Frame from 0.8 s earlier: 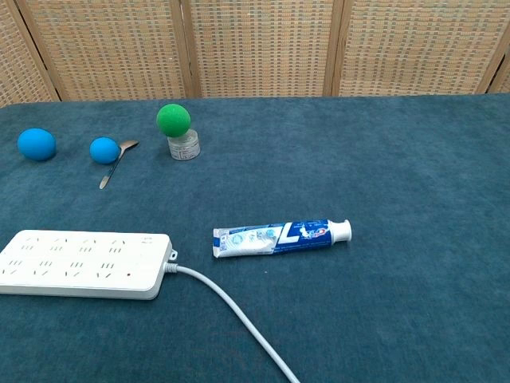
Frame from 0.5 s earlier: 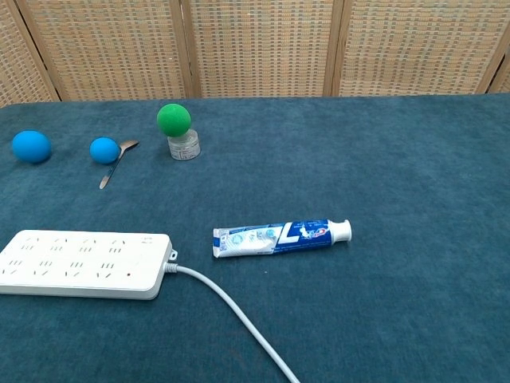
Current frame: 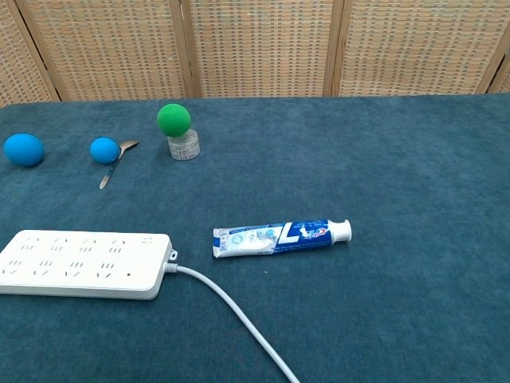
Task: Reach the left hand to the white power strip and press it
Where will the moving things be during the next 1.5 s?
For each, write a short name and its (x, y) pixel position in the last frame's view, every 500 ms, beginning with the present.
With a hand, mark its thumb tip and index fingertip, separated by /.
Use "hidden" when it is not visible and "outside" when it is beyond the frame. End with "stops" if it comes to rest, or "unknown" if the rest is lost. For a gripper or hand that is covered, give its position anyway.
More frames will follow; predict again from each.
robot hand: outside (15, 236)/(80, 215) (69, 258)/(119, 248) (84, 268)/(131, 260)

